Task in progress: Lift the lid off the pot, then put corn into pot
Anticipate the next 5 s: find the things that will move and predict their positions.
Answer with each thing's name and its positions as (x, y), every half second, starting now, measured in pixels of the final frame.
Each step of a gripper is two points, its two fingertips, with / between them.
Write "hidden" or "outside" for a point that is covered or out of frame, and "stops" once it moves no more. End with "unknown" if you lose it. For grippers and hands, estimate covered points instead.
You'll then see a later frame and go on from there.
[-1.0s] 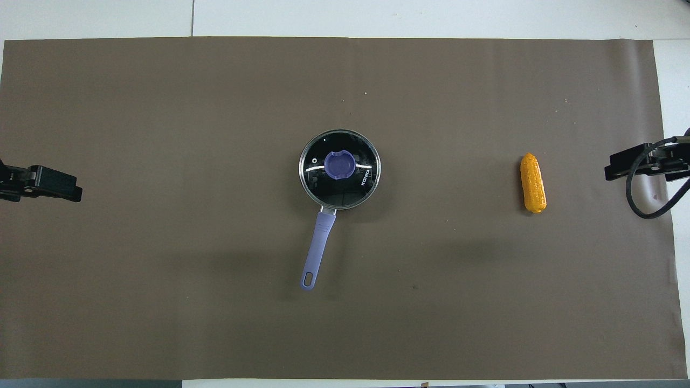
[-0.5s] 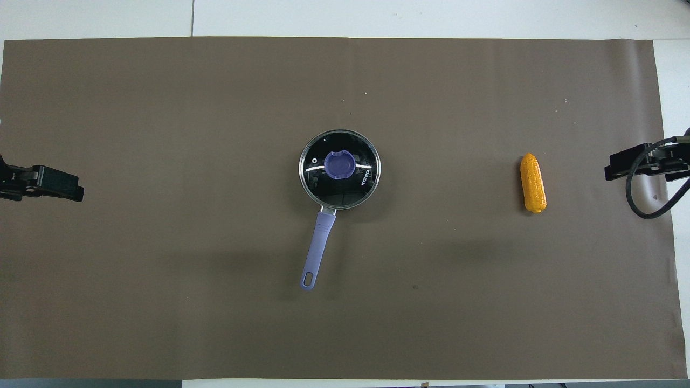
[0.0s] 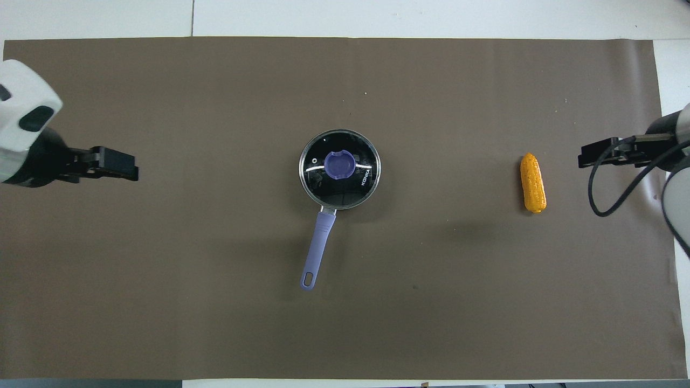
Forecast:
glass lid with purple knob: (340, 169) (340, 169) (340, 169) (340, 169) (340, 169) (340, 169) (340, 165) (192, 135) (92, 163) (110, 178) (120, 180)
yellow corn cob: (533, 183) (533, 183) (533, 183) (532, 183) (532, 183) (530, 158) (527, 158) (465, 145) hidden hidden (338, 177)
robot's left gripper: (169, 167)/(114, 172) (343, 152)/(297, 157) (354, 156)/(311, 157) (362, 165)/(319, 165) (361, 166)/(319, 167) (354, 167)/(325, 167) (353, 160)/(322, 162) (207, 129)/(171, 134) (95, 159)/(65, 162) (115, 177)/(88, 179) (126, 181)/(100, 180)
robot's right gripper: (617, 161)/(566, 163) (549, 177)/(509, 178) (555, 186)/(517, 188) (540, 191)/(520, 192) (545, 184)/(528, 185) (539, 168)/(521, 169) (537, 168)/(519, 169) (480, 155)/(461, 156) (358, 165)/(341, 164) (344, 177)/(328, 176) (389, 158)/(348, 154)

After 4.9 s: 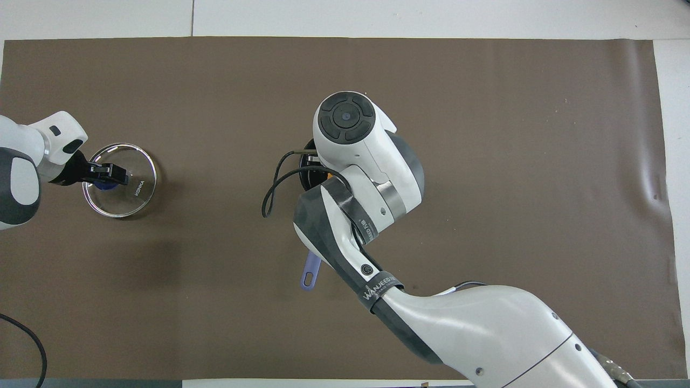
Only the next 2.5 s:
robot's left gripper: (125, 180)/(99, 180) (130, 179)/(96, 177) (106, 150)/(59, 151) (83, 184)/(26, 186) stops
robot's right gripper: (373, 165)/(337, 163) (529, 132)/(475, 128) (643, 174)/(583, 173) (649, 175)/(591, 174) (657, 176)/(599, 174) (665, 177)/(607, 174)

